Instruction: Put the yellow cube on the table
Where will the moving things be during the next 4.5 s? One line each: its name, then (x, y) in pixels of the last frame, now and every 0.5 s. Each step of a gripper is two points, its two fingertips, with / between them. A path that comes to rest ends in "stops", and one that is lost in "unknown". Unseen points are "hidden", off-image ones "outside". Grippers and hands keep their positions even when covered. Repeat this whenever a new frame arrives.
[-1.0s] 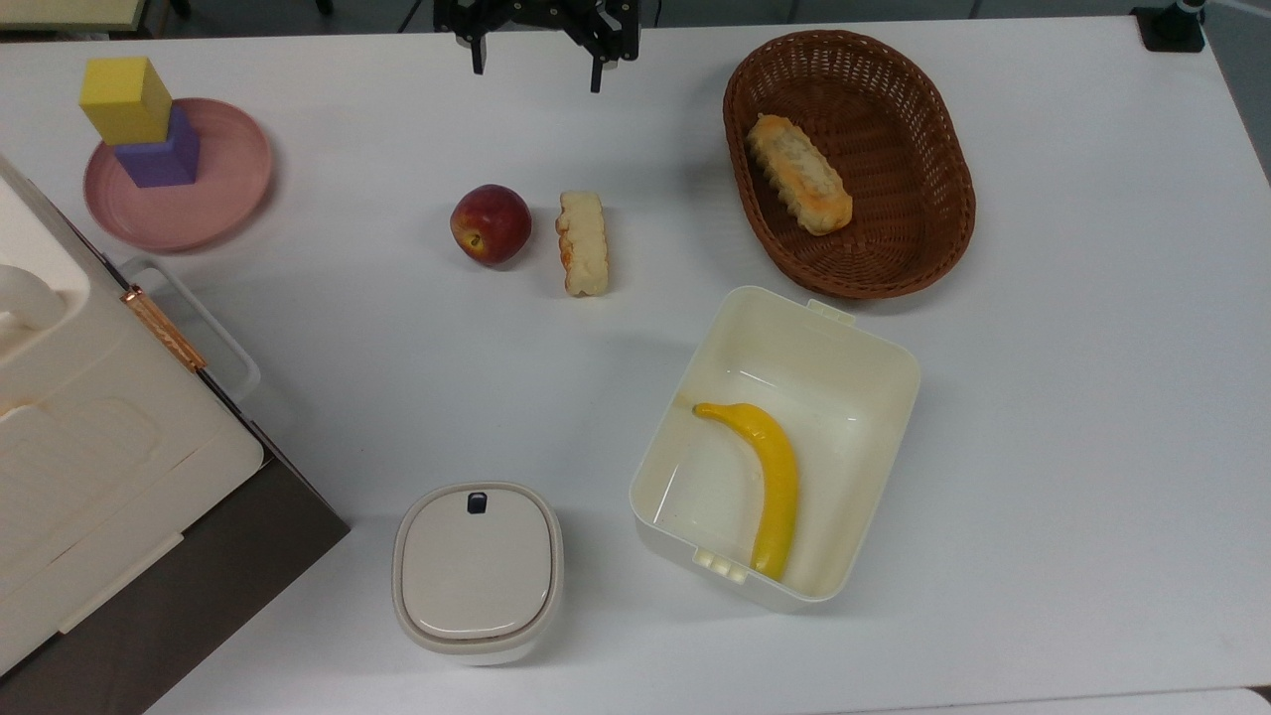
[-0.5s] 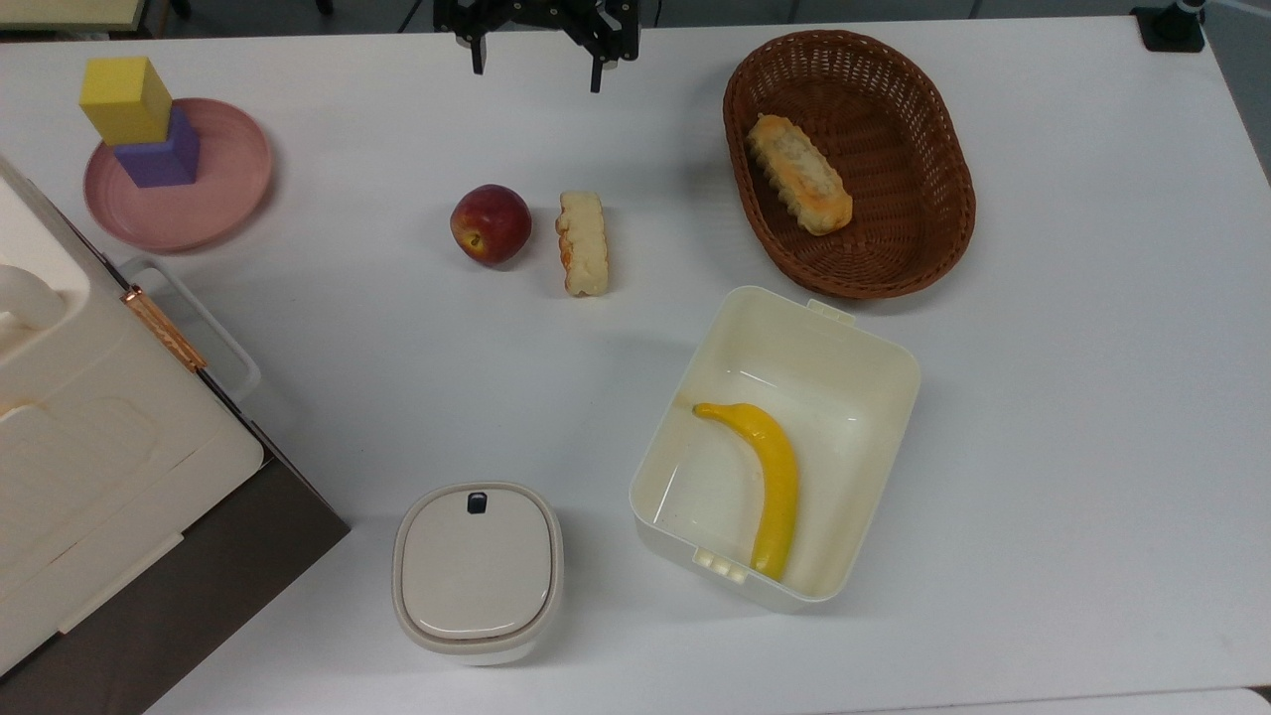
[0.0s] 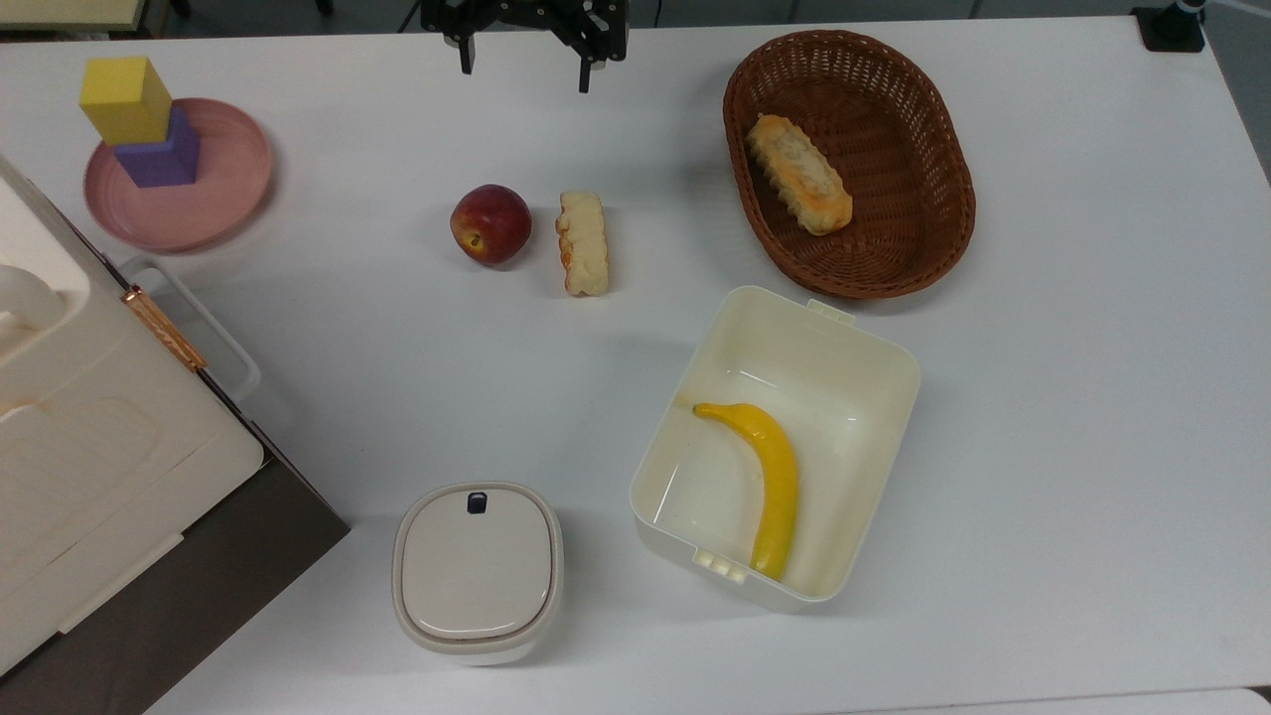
yellow cube: (125, 99) (125, 99) (125, 99) (125, 99) (125, 99) (130, 103) (198, 138) (358, 219) (465, 283) (520, 316)
gripper: (477, 78)/(582, 95) (475, 87)/(580, 97) (302, 76)/(407, 79) (76, 35)/(175, 28) (64, 75)/(154, 68) (99, 116)/(159, 110) (164, 146)/(220, 139) (395, 229)/(453, 229) (440, 228)/(540, 236) (473, 93)/(579, 104)

